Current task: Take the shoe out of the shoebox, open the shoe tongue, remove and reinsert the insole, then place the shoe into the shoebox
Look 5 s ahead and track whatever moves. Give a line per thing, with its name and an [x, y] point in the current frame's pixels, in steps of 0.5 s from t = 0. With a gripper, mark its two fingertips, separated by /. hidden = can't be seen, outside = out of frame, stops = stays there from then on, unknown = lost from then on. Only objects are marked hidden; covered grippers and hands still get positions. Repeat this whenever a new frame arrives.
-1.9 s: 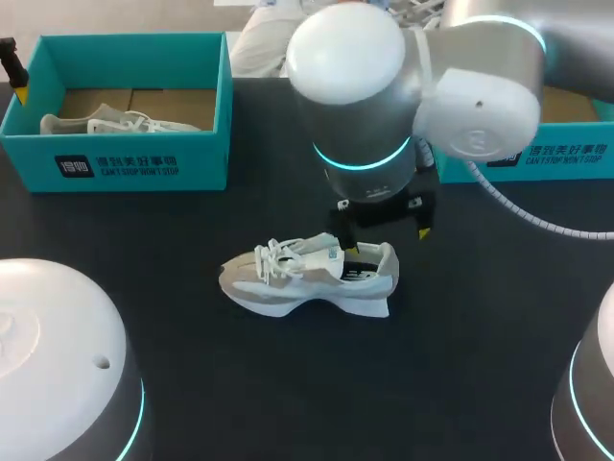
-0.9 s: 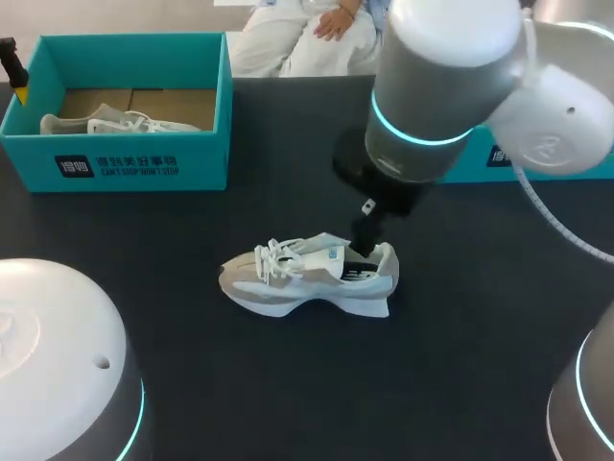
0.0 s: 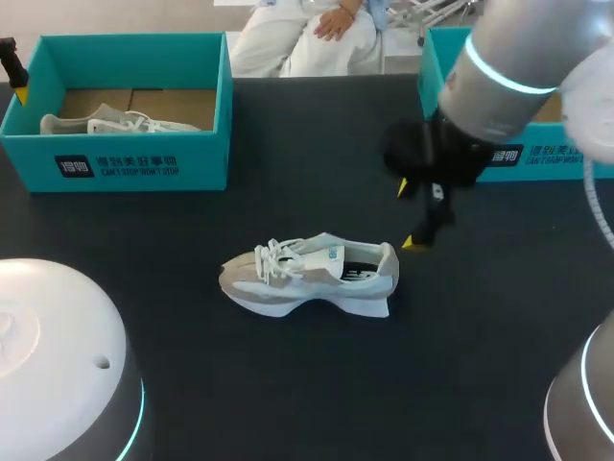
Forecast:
robot's right gripper: [408, 252]/[404, 206] [449, 252]/[440, 206] [472, 276]/[457, 232] [475, 278]/[460, 234] [475, 277]/[460, 233] [475, 277]/[460, 233] [475, 278]/[463, 234] [472, 298]/[466, 255] [470, 299]/[465, 256] [457, 288]/[458, 247] [419, 295]/[430, 255]

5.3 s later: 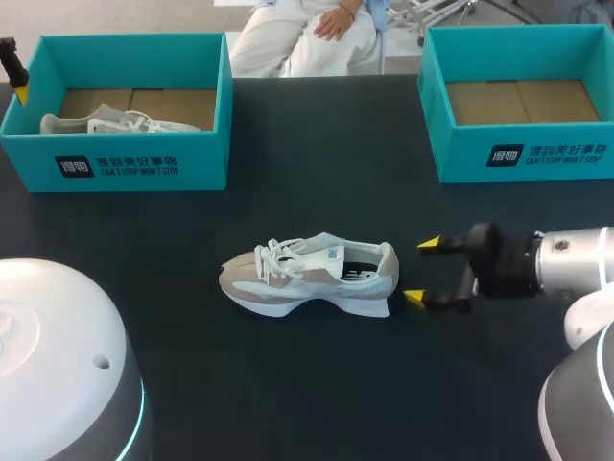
white and beige sneaker: [311, 277] [311, 277] [311, 277] [311, 277] [311, 278] [311, 285] [314, 289] stops
robot's left gripper: [22, 106]/outside [22, 106]/outside [22, 106]/outside [22, 106]/outside [22, 106]/outside [22, 106]/outside [22, 106]/outside [22, 106]/outside [37, 105]/outside [95, 106]/[38, 123] [106, 119]/[47, 133]
robot's right gripper: [407, 298]/[419, 257] [391, 306]/[403, 266] [383, 305]/[394, 265] [371, 308]/[380, 268] [359, 308]/[368, 269] [366, 310]/[368, 273] stops

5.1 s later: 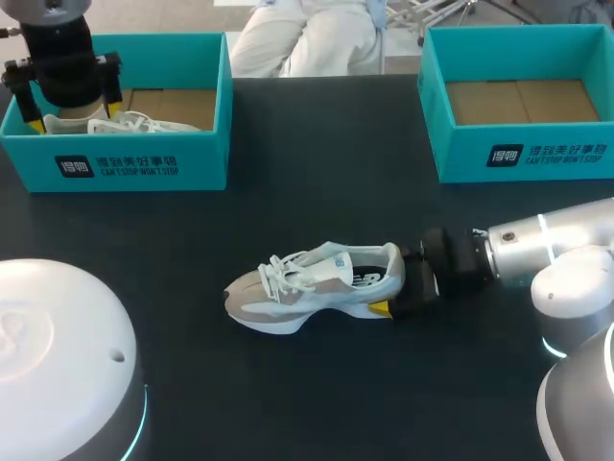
robot's left gripper: [106, 120]/[46, 134] [145, 142]/[85, 152] [184, 157]/[125, 154] [194, 137]/[138, 155] [202, 129]/[163, 164] [257, 148]/[248, 191] [255, 153]/[276, 192] [245, 181]/[288, 209] [255, 225]/[313, 234] [282, 257]/[339, 259] [311, 268]/[363, 268]

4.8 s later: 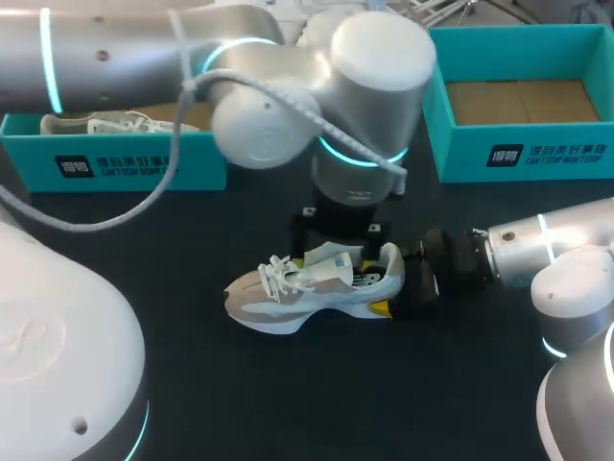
robot's left gripper: [303, 268]/[357, 268] [312, 270]/[362, 272] [289, 273]/[337, 280] [296, 276]/[312, 278] [264, 287]/[267, 287] [228, 301]/[249, 301] [184, 303]/[233, 298] [172, 287]/[224, 278] [207, 245]/[264, 248] [260, 201]/[315, 223] [320, 192]/[357, 226]

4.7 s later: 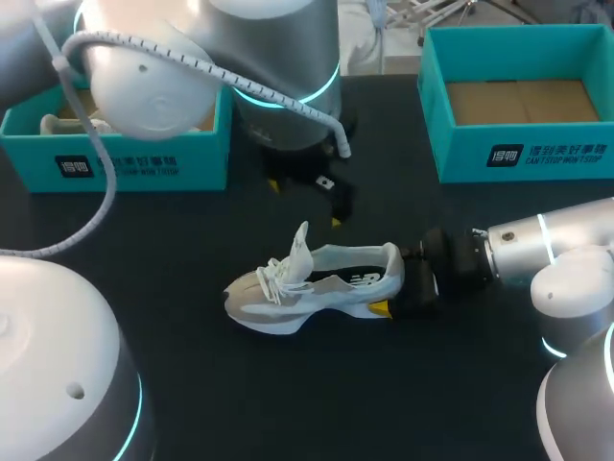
robot's left gripper: [284, 192]/[334, 221] [340, 207]/[360, 235] [350, 225]/[350, 226] [344, 228]/[344, 229] [344, 248]/[343, 248] [353, 256]/[353, 257] [353, 258]/[352, 259] [362, 274]/[361, 274] [355, 290]/[355, 291] [351, 296]/[351, 297] [351, 290]/[348, 306]

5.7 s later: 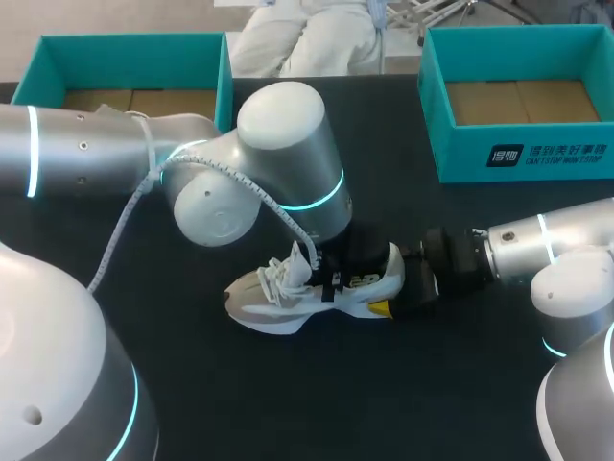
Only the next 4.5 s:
black and blue insole: [319, 286] [319, 279] [322, 269] [330, 259] [343, 257] [350, 262] stops
robot's left gripper: [345, 298]/[345, 300] [342, 283]/[342, 284] [334, 269]/[334, 270] [334, 253]/[333, 254] [360, 252]/[360, 253] [366, 257]/[366, 258] [364, 252]/[362, 265] [367, 254]/[367, 270] [372, 256]/[373, 270] [371, 258]/[372, 265]

